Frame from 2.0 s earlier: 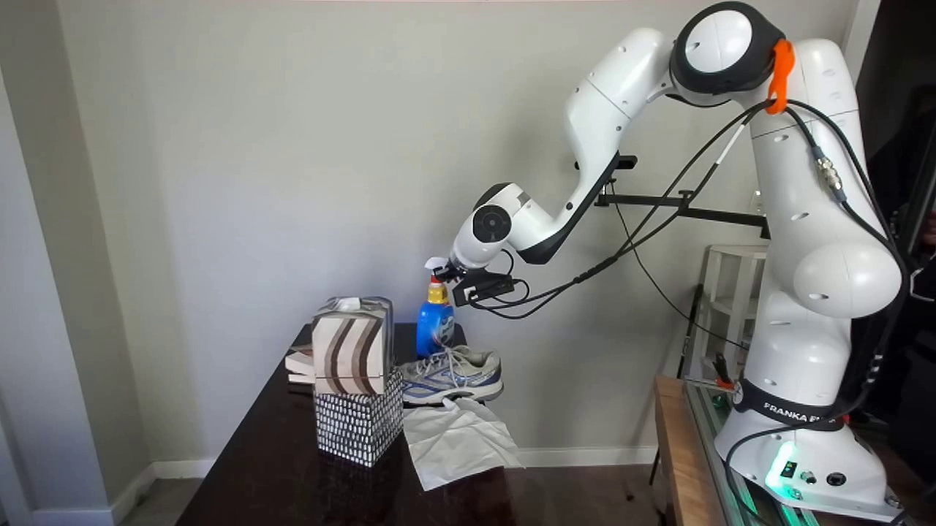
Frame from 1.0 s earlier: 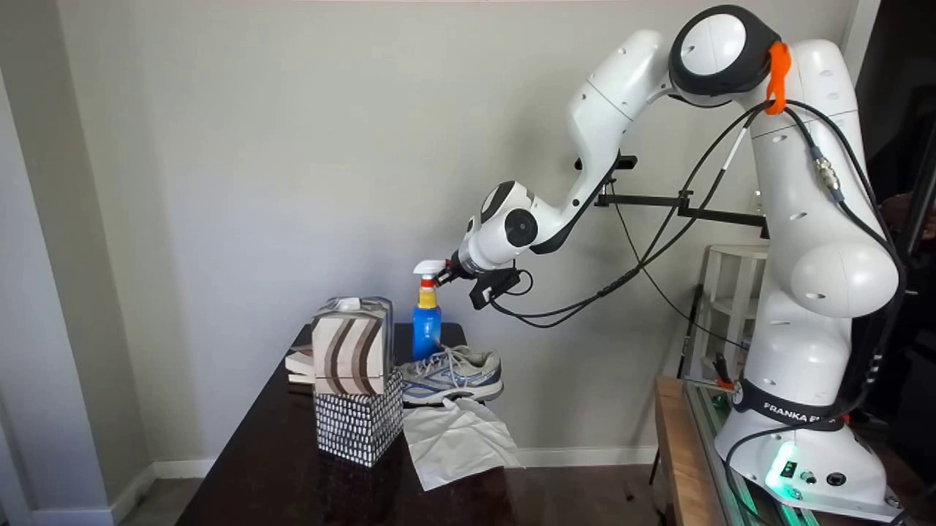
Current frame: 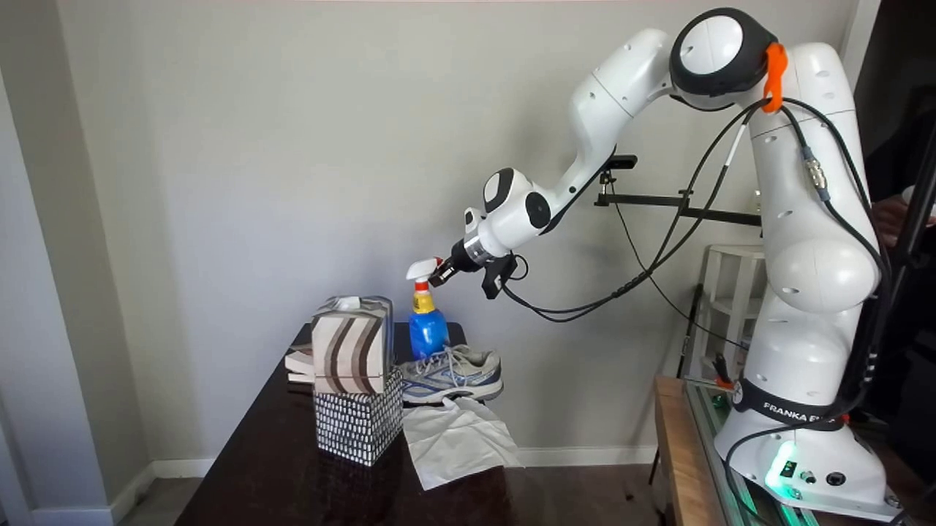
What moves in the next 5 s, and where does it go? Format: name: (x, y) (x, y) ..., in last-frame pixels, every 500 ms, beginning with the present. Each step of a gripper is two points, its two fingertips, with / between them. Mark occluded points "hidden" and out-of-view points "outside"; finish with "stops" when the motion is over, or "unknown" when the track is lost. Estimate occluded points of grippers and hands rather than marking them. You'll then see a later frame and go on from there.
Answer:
gripper: (433, 279)/(432, 280) (422, 281)/(421, 283) (437, 276)/(433, 283) (451, 275)/(436, 289) (454, 280)/(433, 292) (463, 283)/(441, 295) (466, 283)/(444, 296) (445, 273)/(423, 287) (448, 271)/(427, 285) (457, 276)/(436, 290) (447, 276)/(427, 290)

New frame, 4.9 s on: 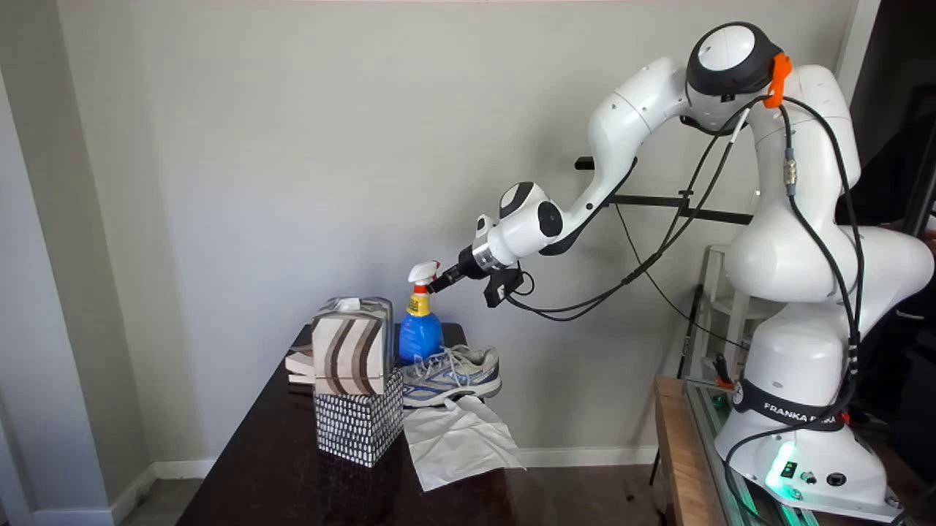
gripper: (450, 276)/(429, 290) (447, 277)/(427, 291) (450, 282)/(430, 294) (448, 280)/(428, 292) (445, 282)/(425, 294) (441, 285)/(421, 296) (435, 282)/(416, 292) (430, 280)/(418, 287) (436, 279)/(417, 290) (446, 289)/(425, 300) (459, 302)/(437, 310)

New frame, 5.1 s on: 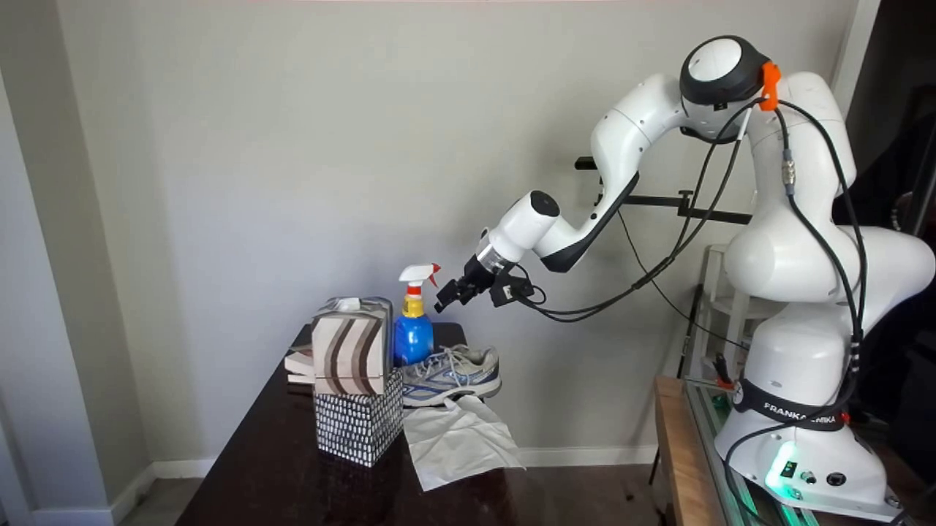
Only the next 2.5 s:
gripper: (461, 303)/(438, 310) (476, 325)/(453, 333) (481, 325)/(462, 336) (483, 299)/(471, 312) (482, 291)/(475, 301) (484, 280)/(481, 290)

